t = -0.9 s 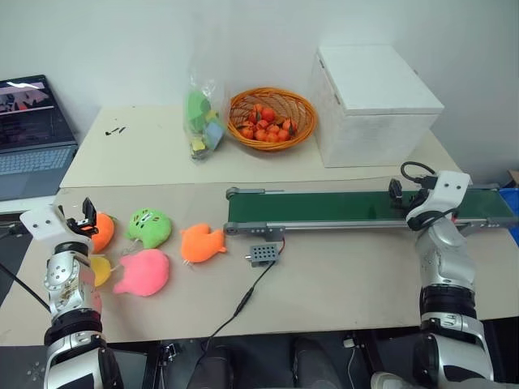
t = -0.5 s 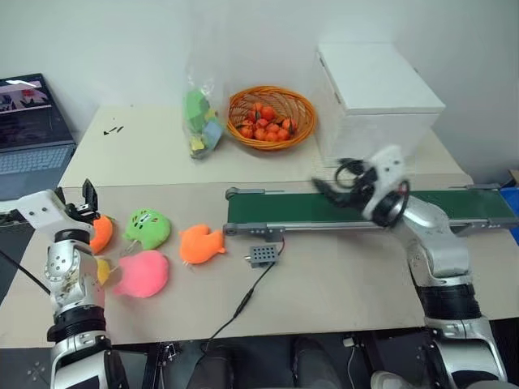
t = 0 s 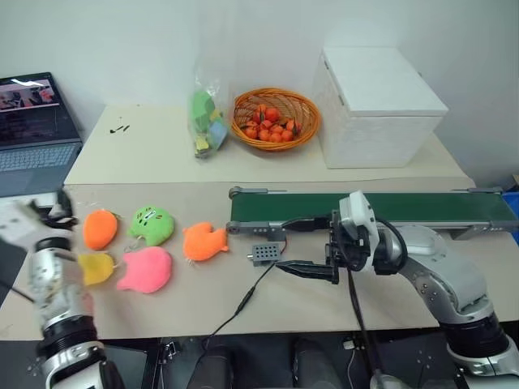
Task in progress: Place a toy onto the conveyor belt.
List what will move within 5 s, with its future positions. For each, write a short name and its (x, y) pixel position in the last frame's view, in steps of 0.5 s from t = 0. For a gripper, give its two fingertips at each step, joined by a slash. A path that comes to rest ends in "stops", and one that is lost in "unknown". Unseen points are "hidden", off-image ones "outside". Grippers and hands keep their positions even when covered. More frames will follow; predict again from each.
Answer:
yellow plush bee: (88, 269) (94, 264) (93, 264) (95, 245) (87, 187) (193, 175) (269, 193) (271, 199) (275, 200) (302, 200) (334, 200)
left gripper: (61, 190)/(33, 201) (33, 281)/(39, 293) (75, 262)/(78, 272) (96, 239)/(96, 248) (92, 189)/(85, 190) (196, 176)/(188, 183) (270, 191)/(264, 204) (270, 192)/(265, 209) (261, 186)/(256, 206) (237, 177)/(237, 199) (218, 171)/(226, 194)
right gripper: (275, 264)/(281, 226) (285, 259)/(294, 228) (281, 257)/(291, 225) (283, 253)/(295, 223) (284, 252)/(296, 224) (283, 247)/(297, 221) (286, 241)/(302, 216) (289, 241)/(307, 216) (291, 241)/(309, 216) (296, 239)/(313, 212) (300, 238)/(316, 210)

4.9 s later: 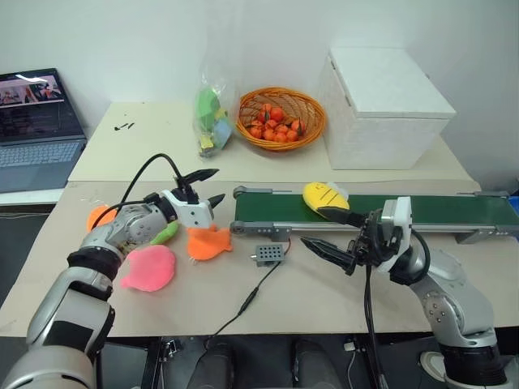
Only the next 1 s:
yellow plush bee: (326, 200) (366, 201) (406, 201)
left gripper: (219, 169)/(225, 194) (213, 178)/(227, 198) (208, 187)/(228, 202)

